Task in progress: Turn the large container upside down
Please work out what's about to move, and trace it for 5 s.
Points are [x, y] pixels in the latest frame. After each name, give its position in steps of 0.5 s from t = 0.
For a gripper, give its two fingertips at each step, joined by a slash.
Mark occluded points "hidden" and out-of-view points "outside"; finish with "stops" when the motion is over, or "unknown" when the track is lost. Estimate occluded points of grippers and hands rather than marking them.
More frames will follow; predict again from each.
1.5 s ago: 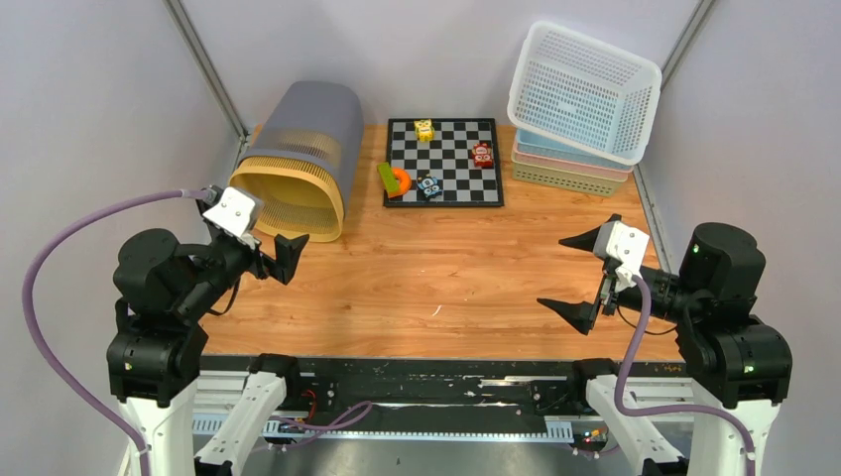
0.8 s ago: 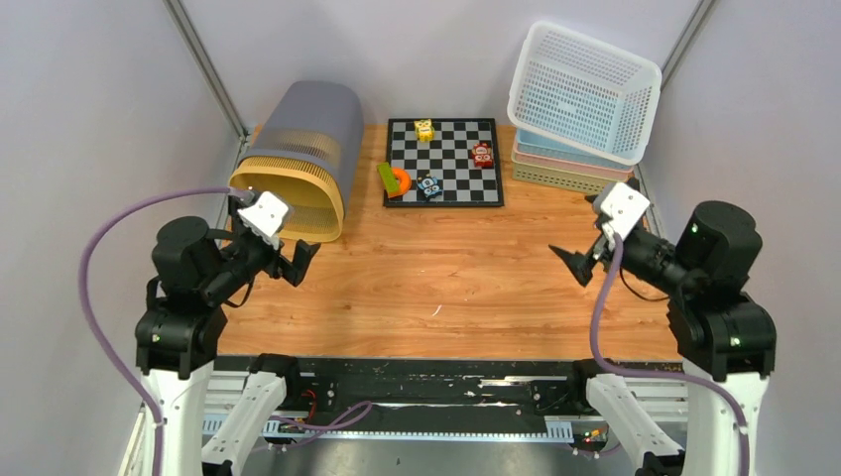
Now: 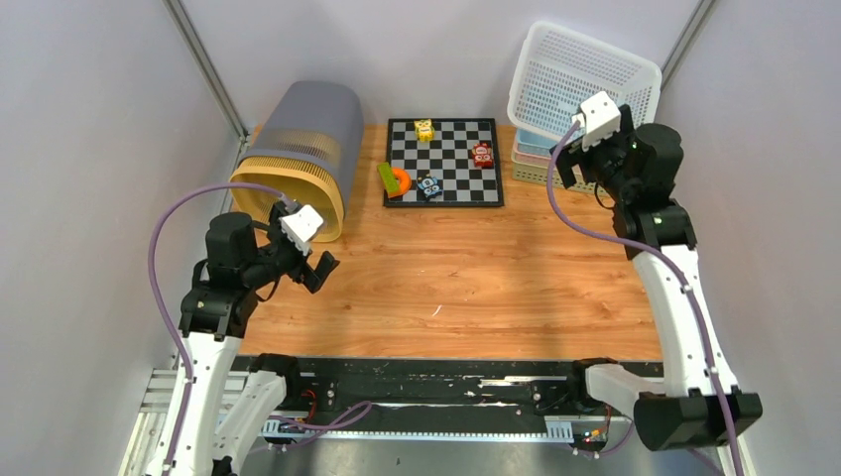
large white perforated basket: [585, 92] [585, 92] [585, 92] [586, 91] [586, 91] [586, 91] [586, 91] [585, 92] [573, 86] [556, 78] [557, 111]
robot's right gripper: [558, 152]/[599, 128] [543, 137]/[577, 115] [538, 128]/[564, 109] [538, 127]/[560, 110] [529, 127]/[555, 104] [508, 143]/[528, 118] [517, 137]/[529, 121] [522, 127]/[525, 123] [526, 115]/[528, 112] [534, 101]/[535, 99] [546, 84]/[547, 83]

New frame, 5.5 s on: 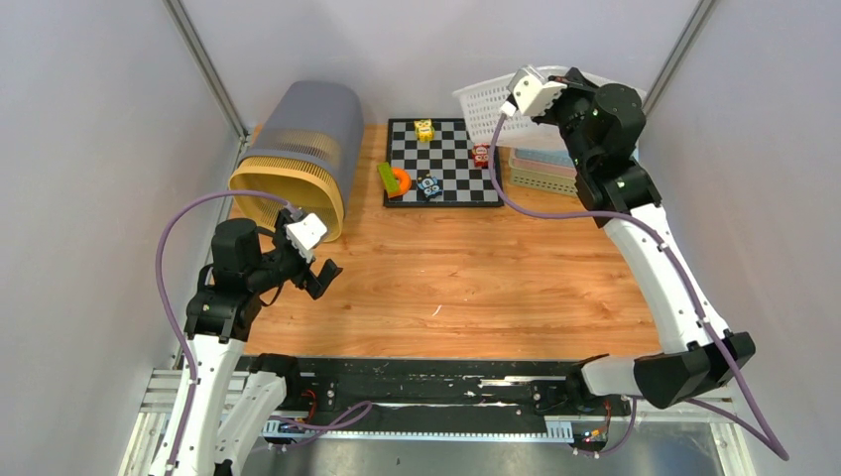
large white perforated basket: [549, 113] [549, 159] [543, 223] [531, 252] [537, 267] [537, 267] [537, 267] [537, 267] [532, 266] [523, 278] [526, 294]
robot's left gripper: [315, 234]/[343, 267] [315, 234]/[343, 267] [314, 234]/[342, 267] [318, 237]/[344, 271] [322, 241]/[346, 277] [322, 241]/[346, 277] [322, 241]/[346, 277] [322, 239]/[346, 275] [339, 220]/[357, 261] [374, 217]/[380, 263] [402, 243]/[399, 289]
robot's right gripper: [572, 69]/[572, 69] [596, 86]/[596, 86] [583, 163]/[583, 163] [562, 224]/[562, 224] [544, 272]/[545, 269] [519, 322]/[516, 288] [535, 339]/[522, 305] [540, 344]/[530, 319] [522, 341]/[520, 336] [501, 327]/[500, 325] [488, 316]/[487, 314]

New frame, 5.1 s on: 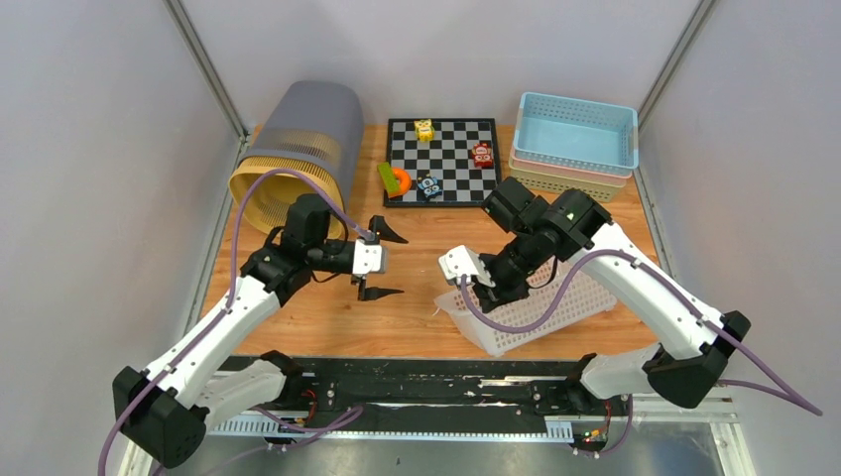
large white perforated basket: [527, 298] [526, 302] [523, 300] [522, 299] [523, 297] [526, 311] [500, 313] [480, 310] [468, 308] [465, 303] [463, 298]
robot's left gripper: [409, 245]/[405, 291] [425, 257]/[420, 301] [437, 271]/[432, 306] [440, 283]/[437, 301] [439, 288]/[439, 289] [434, 289]/[434, 289] [409, 284]/[409, 284] [390, 284]/[390, 284] [381, 284]/[381, 284] [379, 282]/[379, 282] [379, 274]/[379, 274]
robot's right gripper: [483, 310]/[482, 308] [470, 296]/[469, 295] [463, 289]/[462, 287] [460, 285]/[459, 283] [460, 281]/[459, 279] [471, 288]/[467, 270] [501, 290]/[495, 256] [540, 286]/[537, 250] [564, 295]/[562, 259] [555, 282]/[555, 270] [551, 262]/[551, 261]

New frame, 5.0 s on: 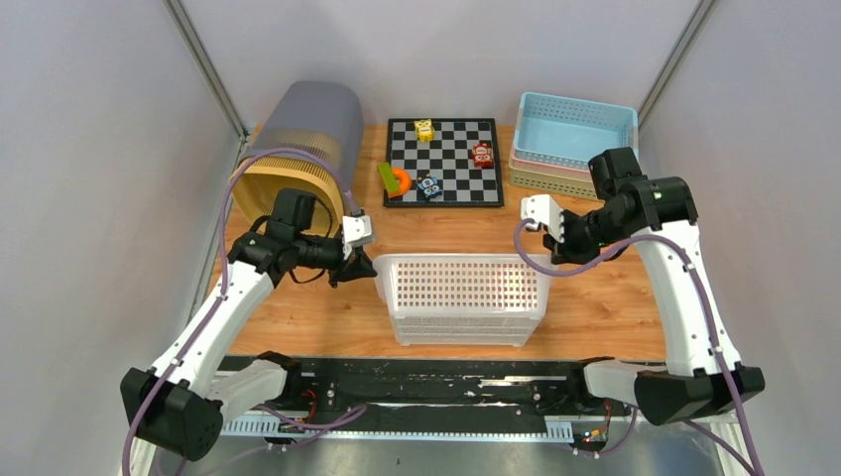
large white perforated basket: [463, 297] [461, 293] [464, 280] [467, 271] [470, 272] [475, 276] [472, 276] [468, 281] [468, 290] stops
robot's left gripper: [379, 273]/[379, 274] [378, 263]/[378, 263] [383, 254]/[383, 254] [389, 252]/[389, 252] [393, 253]/[393, 253] [399, 246]/[399, 246] [396, 247]/[396, 247] [392, 253]/[392, 253] [392, 256]/[392, 256] [374, 229]/[397, 243] [363, 223]/[387, 249]
robot's right gripper: [551, 261]/[551, 261] [546, 252]/[546, 252] [543, 230]/[543, 229] [542, 214]/[542, 214] [540, 218]/[541, 216] [535, 222]/[548, 209] [547, 206]/[581, 181] [544, 207]/[578, 182] [539, 213]/[571, 187] [515, 264]/[532, 227] [525, 267]/[545, 234]

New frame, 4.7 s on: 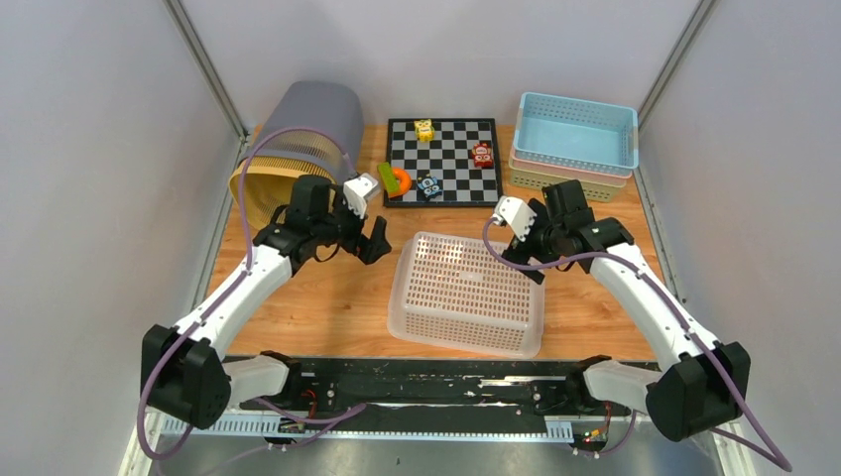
large white perforated basket: [468, 295] [474, 292] [484, 291] [493, 289] [503, 288] [511, 284] [518, 279] [525, 278] [536, 282] [547, 284] [555, 278]
robot's left gripper: [366, 225]/[391, 247] [372, 229]/[393, 258] [409, 221]/[426, 252] [423, 172]/[451, 191] [428, 193]/[455, 214] [425, 219]/[445, 244] [436, 244]/[449, 271] [458, 266]/[466, 295] [470, 285]/[477, 314] [492, 293]/[500, 321] [502, 285]/[516, 311]
robot's right gripper: [522, 270]/[540, 235] [532, 261]/[554, 230] [564, 252]/[591, 222] [562, 310]/[571, 267] [559, 332]/[562, 291] [569, 298]/[582, 260] [575, 280]/[593, 244] [587, 271]/[610, 238] [599, 272]/[629, 243] [606, 254]/[643, 232] [603, 235]/[639, 215]

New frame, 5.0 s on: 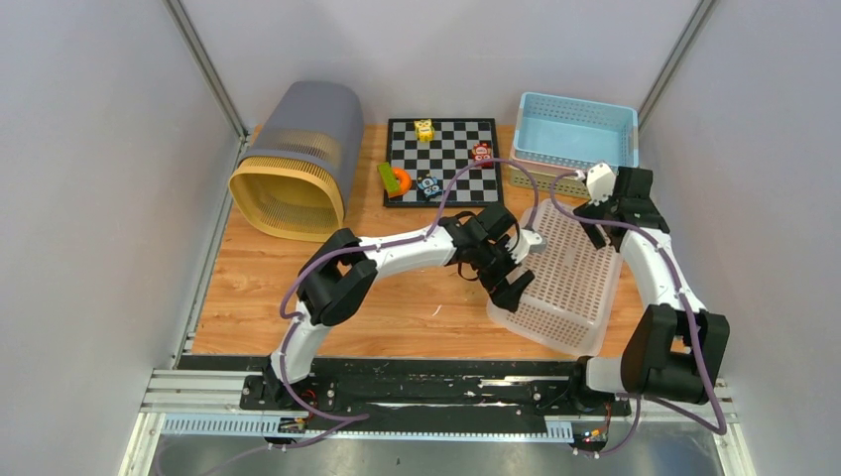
large white perforated basket: [556, 277] [569, 272] [578, 272] [588, 272] [585, 272] [587, 272] [597, 272] [604, 274] stops
robot's left gripper: [503, 284]/[517, 310] [514, 296]/[529, 321] [528, 305]/[542, 329] [521, 281]/[534, 305] [406, 220]/[421, 246] [369, 239]/[384, 268] stops
robot's right gripper: [604, 234]/[640, 214] [610, 225]/[650, 208] [616, 246]/[660, 230] [581, 237]/[620, 224] [539, 238]/[572, 218] [548, 253]/[581, 233] [558, 254]/[592, 235] [570, 263]/[603, 245] [574, 233]/[610, 212] [572, 180]/[605, 152] [532, 165]/[548, 137]

